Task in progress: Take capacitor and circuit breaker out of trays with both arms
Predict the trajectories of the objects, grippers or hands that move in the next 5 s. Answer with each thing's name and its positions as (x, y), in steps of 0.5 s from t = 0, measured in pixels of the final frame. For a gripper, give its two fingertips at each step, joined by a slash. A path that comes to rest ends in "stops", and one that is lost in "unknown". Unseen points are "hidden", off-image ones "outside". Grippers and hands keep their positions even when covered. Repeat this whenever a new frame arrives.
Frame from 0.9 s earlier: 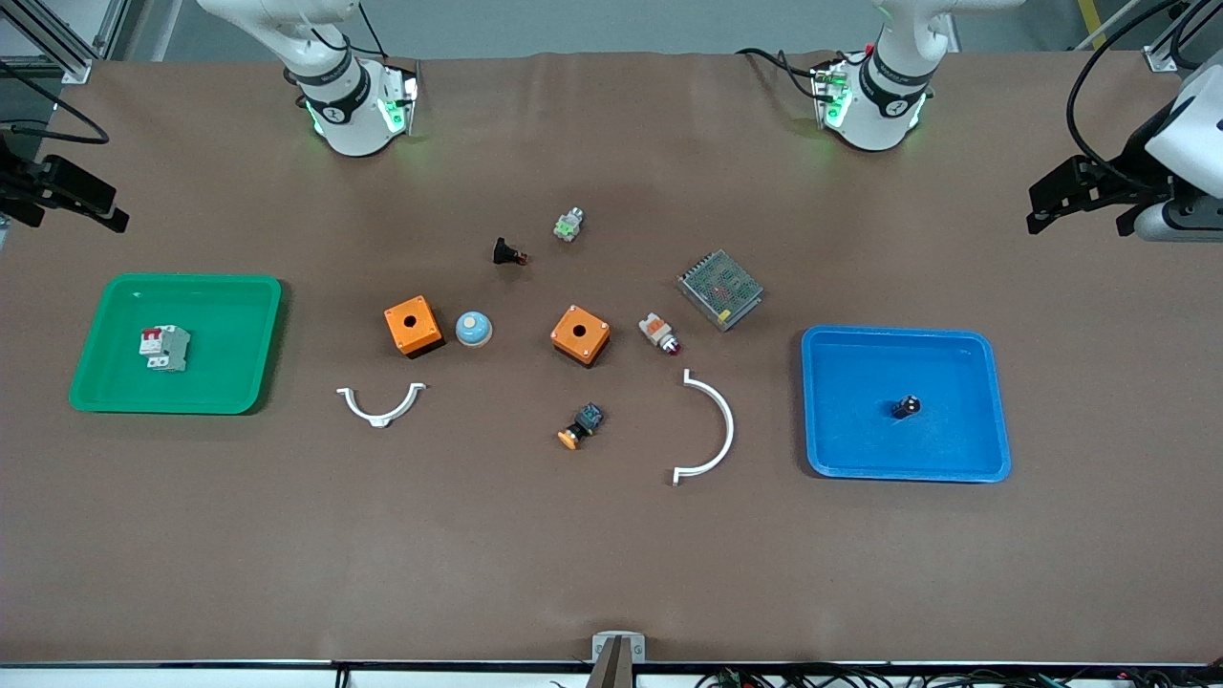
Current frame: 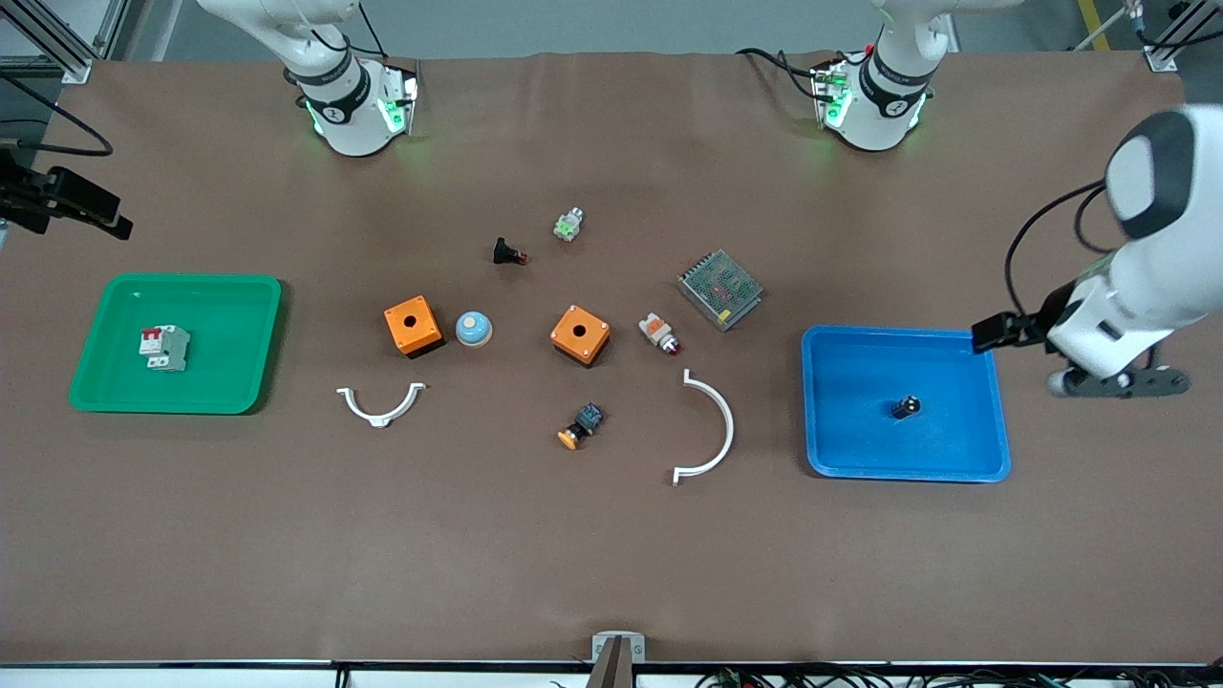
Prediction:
small black capacitor: (908, 405) (908, 405) (908, 405) hidden hidden hidden hidden hidden hidden (696, 420) (696, 420)
white and red circuit breaker: (164, 348) (164, 348) (164, 348) (164, 348) (164, 348) (164, 348) (164, 348) (154, 347) (125, 345) (225, 360) (392, 368)
robot's left gripper: (976, 348)/(1042, 347) (919, 393)/(973, 392) (893, 404)/(932, 404) (894, 406)/(918, 406) (892, 415)/(911, 416) (823, 416)/(844, 418) (712, 411)/(732, 411) (691, 415)/(710, 415) (681, 431)/(719, 432) (782, 444)/(847, 437) (970, 379)/(1051, 379)
robot's right gripper: (53, 228)/(129, 233) (68, 275)/(140, 284) (58, 340)/(120, 348) (84, 362)/(139, 362) (116, 341)/(165, 339) (129, 337)/(176, 332) (136, 348)/(178, 341) (152, 346)/(172, 343) (118, 344)/(139, 340) (197, 358)/(224, 355) (386, 357)/(410, 356)

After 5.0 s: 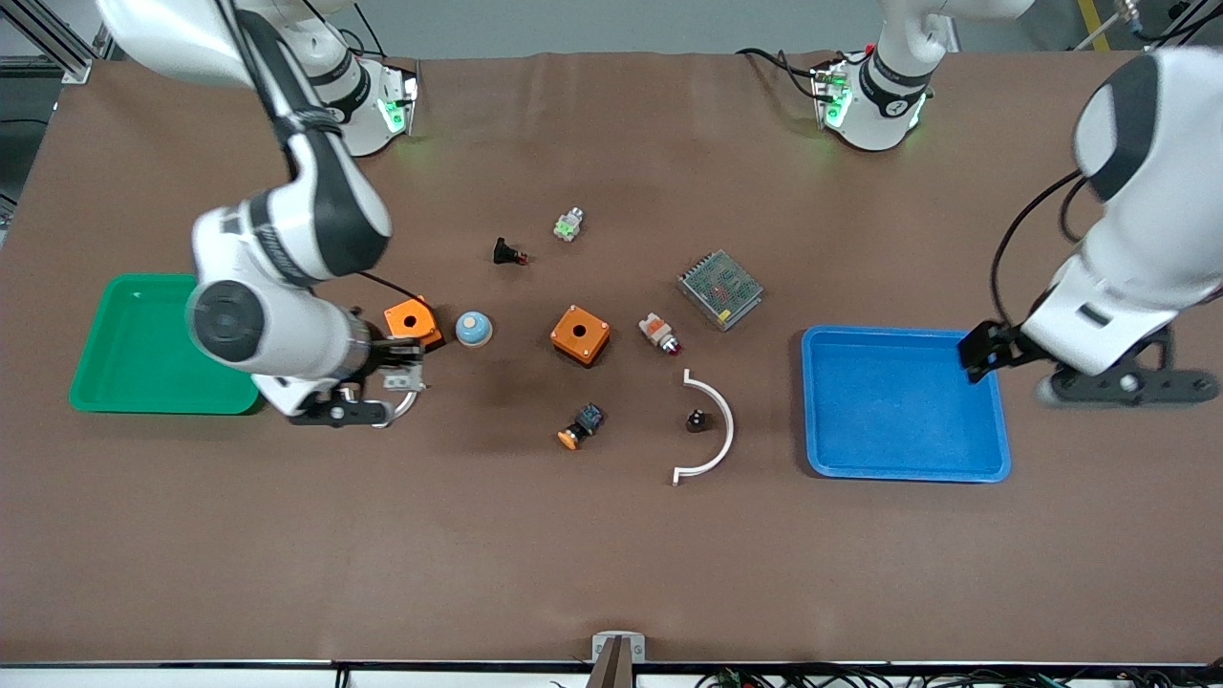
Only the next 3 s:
white and red circuit breaker: (401, 369) (487, 386) stops
robot's left gripper: (976, 374)/(1058, 374) (1012, 281)/(1100, 280) (1014, 240)/(1100, 242) (1010, 220)/(1096, 222) (1011, 217)/(1096, 218) (1012, 219)/(1096, 219) (1022, 218)/(1106, 216)
robot's right gripper: (393, 358)/(418, 357) (479, 375)/(501, 376) (482, 376)/(505, 377) (455, 356)/(506, 358) (356, 283)/(414, 284) (198, 254)/(257, 257) (95, 215)/(167, 219)

